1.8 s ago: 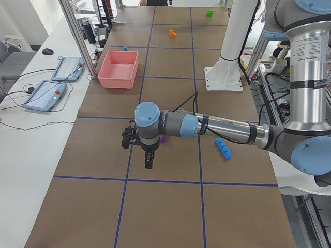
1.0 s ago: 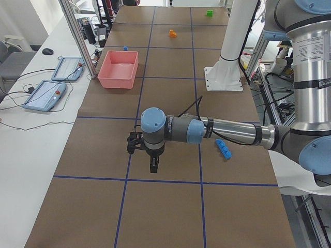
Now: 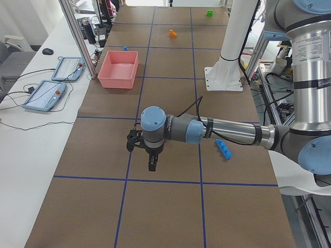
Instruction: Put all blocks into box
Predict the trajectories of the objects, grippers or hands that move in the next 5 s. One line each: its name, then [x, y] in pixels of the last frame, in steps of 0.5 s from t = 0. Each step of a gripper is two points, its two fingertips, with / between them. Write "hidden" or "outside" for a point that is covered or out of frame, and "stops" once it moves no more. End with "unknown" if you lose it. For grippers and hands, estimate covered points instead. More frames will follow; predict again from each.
orange block: [173, 34] [173, 34] [173, 34] [173, 34] [171, 34] [167, 33] [162, 33] [148, 43] [133, 52] [126, 60] [126, 67]
robot's left gripper: [153, 168]/[156, 150] [151, 160]/[156, 144] [145, 145]/[152, 131] [147, 135]/[154, 122] [149, 132]/[157, 121] [151, 131]/[162, 123] [157, 132]/[169, 125] [159, 134]/[172, 128] stops
robot's right gripper: [171, 8]/[170, 4] [168, 14]/[168, 11] [166, 27]/[165, 23] [168, 33]/[169, 29] [171, 37]/[171, 32] [171, 37]/[172, 35] [161, 35]/[162, 33] [139, 37]/[140, 35] [126, 53]/[128, 51] [125, 59]/[127, 58] [127, 62]/[129, 60]

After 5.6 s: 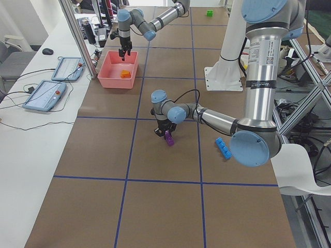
purple block: [169, 138] [150, 111] [132, 84] [125, 76] [117, 68] [113, 66] [114, 76] stops
small blue block: hidden hidden hidden hidden hidden hidden hidden [122, 48] [124, 53] [127, 62] [130, 70]
robot's left gripper: [165, 138]/[170, 136] [153, 118]/[157, 116] [127, 84]/[130, 81] [110, 70]/[112, 67] [110, 64]/[112, 61] [109, 63]/[113, 57] [109, 57]/[114, 48] [119, 74]/[124, 63] [141, 109]/[149, 98] [167, 136]/[175, 125] [182, 145]/[192, 135]
robot's right gripper: [124, 61]/[129, 56] [122, 50]/[127, 45] [122, 47]/[127, 41] [123, 49]/[127, 43] [123, 51]/[127, 45] [125, 53]/[128, 48] [124, 48]/[125, 46] [120, 44]/[122, 42] [124, 58]/[127, 56] [127, 55]/[133, 50] [144, 35]/[148, 30]

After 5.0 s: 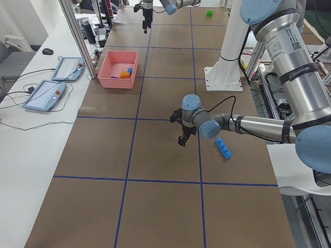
long blue block: [223, 148] [223, 148] [223, 148] [223, 148] [223, 148] [222, 146] [204, 123] [186, 99] [164, 78] [136, 62] [119, 59]
robot's left gripper: [183, 145]/[193, 135] [195, 143]/[205, 134] [206, 143]/[215, 134] [215, 147]/[224, 139] [218, 148]/[227, 141] [219, 148]/[225, 143] [219, 135]/[223, 131] [194, 107]/[196, 103] [158, 77]/[160, 73] [128, 58]/[129, 54] [115, 55]/[116, 52]
robot's right gripper: [146, 34]/[149, 29] [164, 25]/[164, 20] [169, 23]/[168, 17] [173, 21]/[172, 15] [181, 19]/[179, 13] [188, 15]/[186, 11] [196, 12]/[193, 8] [203, 14]/[200, 10] [209, 14]/[208, 10] [212, 15]/[211, 11] [210, 16]/[209, 14]

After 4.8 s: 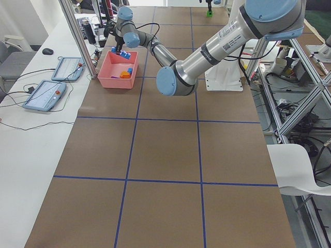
long blue block: [121, 53] [117, 66] [115, 75] stops
green block: [209, 13] [203, 12] [189, 10] [163, 8] [149, 24] [135, 40] [124, 54] [123, 59] stops
robot's left gripper: [118, 55]/[119, 51] [115, 59]/[117, 54] [118, 59]/[121, 50] [123, 68]/[126, 58] [124, 91]/[129, 79] [117, 116]/[125, 105] [118, 135]/[128, 123] [125, 148]/[134, 134] [128, 156]/[136, 140] [132, 160]/[139, 143] [133, 161]/[139, 145]
robot's right gripper: [211, 15]/[211, 12] [207, 16]/[207, 14] [191, 10]/[191, 8] [161, 10]/[162, 9] [138, 27]/[140, 25] [126, 44]/[128, 43] [124, 54]/[126, 52] [126, 43]/[132, 39] [143, 20]/[146, 17] [163, 9]/[163, 5] [172, 8]/[171, 5]

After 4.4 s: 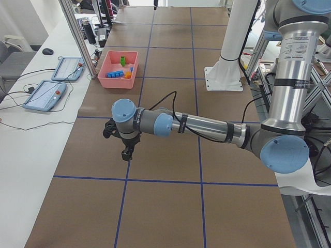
robot's left gripper: [130, 158]/[138, 142] [133, 161]/[139, 144] [134, 162]/[140, 146] [131, 169]/[139, 152] [133, 172]/[140, 155] [131, 168]/[140, 151] [131, 162]/[140, 146] [136, 163]/[145, 147] [134, 163]/[144, 147] stops
robot's right gripper: [157, 10]/[158, 7] [171, 8]/[170, 4] [170, 7]/[169, 3] [169, 5]/[168, 1] [169, 5]/[168, 1] [168, 4]/[168, 1] [168, 4]/[167, 0] [167, 2]/outside stops

